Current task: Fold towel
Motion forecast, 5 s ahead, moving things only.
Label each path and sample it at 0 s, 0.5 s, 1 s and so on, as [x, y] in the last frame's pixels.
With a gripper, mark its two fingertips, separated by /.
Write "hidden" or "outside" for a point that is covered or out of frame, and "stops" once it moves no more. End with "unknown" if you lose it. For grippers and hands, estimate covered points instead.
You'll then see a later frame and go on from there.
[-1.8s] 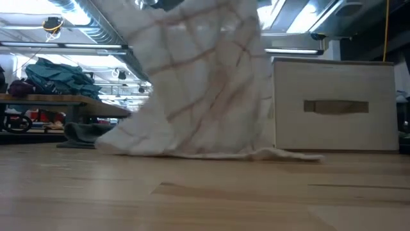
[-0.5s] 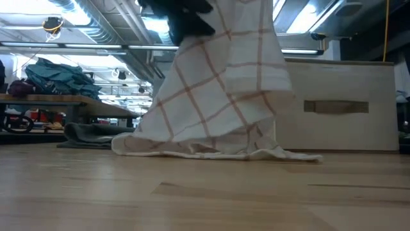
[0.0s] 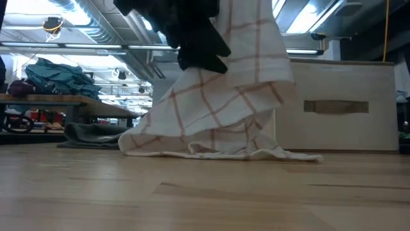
white towel with red grid pattern: [224, 92] [226, 92] [227, 90] [221, 87] [209, 81] [196, 74] [196, 65] [207, 62] [195, 66] [176, 64] [183, 63]
robot's left gripper: [223, 69]/[225, 55] [224, 73]/[230, 62] [235, 67]/[240, 55] [225, 64]/[225, 64] outside outside outside outside outside outside outside

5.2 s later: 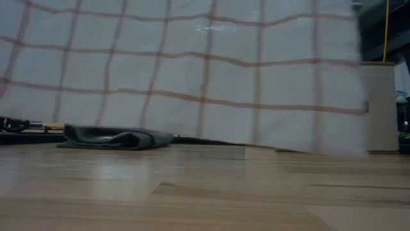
white towel with red grid pattern: [186, 63] [227, 76] [208, 64] [208, 76] [208, 88] [210, 94] [212, 95] [215, 96] [218, 93] [221, 90] [215, 89]

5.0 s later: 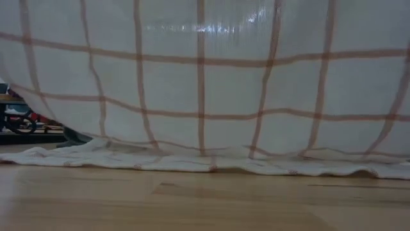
white towel with red grid pattern: [215, 89] [212, 88] [210, 87] [208, 87] [208, 88] [208, 89] [209, 91] [211, 100] [216, 122] [221, 132] [226, 142]
robot's left gripper: outside outside outside outside outside outside outside [66, 27]/[66, 27] [91, 71]/[91, 71] [102, 89]/[102, 89] [91, 103]/[90, 103]
robot's right gripper: outside outside outside outside outside outside outside [404, 9]/[404, 9] [358, 69]/[358, 69] [356, 100]/[356, 100] [347, 111]/[347, 111]

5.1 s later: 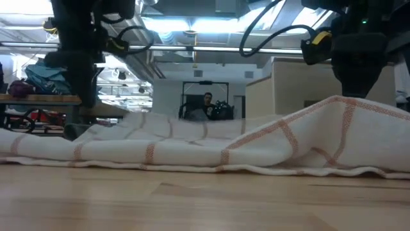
white towel with red grid pattern: [227, 144] [227, 146] [227, 146] [227, 146] [227, 146] [227, 146] [227, 146] [225, 147] [221, 146] [216, 145] [215, 145]
robot's left gripper: [93, 104]/[91, 106] [99, 109]/[97, 109] [140, 88]/[137, 80] [113, 100]/[104, 93] [112, 107]/[102, 101] [111, 130]/[99, 128] [117, 144]/[106, 143] [107, 154]/[96, 154] [105, 154]/[94, 155] [83, 156]/[71, 158] [83, 156]/[70, 158]
robot's right gripper: [345, 111]/[345, 111] [345, 111]/[345, 111] [343, 110]/[345, 111] [400, 96]/[397, 104] outside/[407, 88] outside outside outside outside outside outside

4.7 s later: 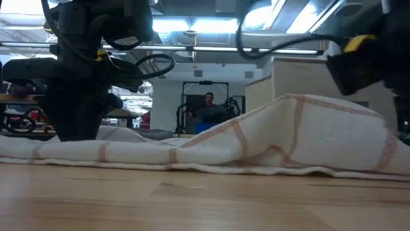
white towel with red grid pattern: [215, 145] [215, 145] [216, 146] [218, 148] [220, 150] [222, 154] [221, 157] [215, 150] [216, 151] [215, 151] [199, 152]
robot's left gripper: [83, 156]/[71, 158] [83, 156]/[70, 158] [83, 157]/[70, 158] [83, 157]/[70, 158] [84, 157]/[71, 158] [74, 156]/[61, 158] [69, 157]/[56, 158] [81, 138]/[77, 137] [90, 136]/[84, 135] [137, 114]/[131, 106] [42, 166]/[35, 166]
robot's right gripper: outside outside [364, 135]/[372, 145] [369, 137]/[377, 148] [393, 170]/[397, 175] outside outside outside outside outside outside

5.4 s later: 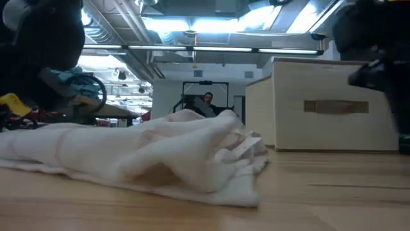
white towel with red grid pattern: [135, 157] [133, 157] [133, 157] [135, 157] [137, 158] [138, 157] [140, 156] [143, 155] stops
robot's left gripper: outside [33, 126]/[33, 126] [105, 128]/[105, 128] [118, 129]/[118, 129] [117, 131]/[117, 131] [85, 160]/[85, 160] [93, 159]/[93, 159] [93, 160]/[93, 160] [112, 135]/[112, 135] stops
robot's right gripper: outside/[403, 127] [287, 70]/[288, 85] [244, 109]/[253, 122] [235, 126]/[246, 136] [227, 138]/[238, 148] [241, 125]/[244, 128] [257, 120]/[258, 121] [293, 134]/[296, 136] [263, 111]/[266, 114] [233, 99]/[239, 108] [224, 112]/[248, 142]

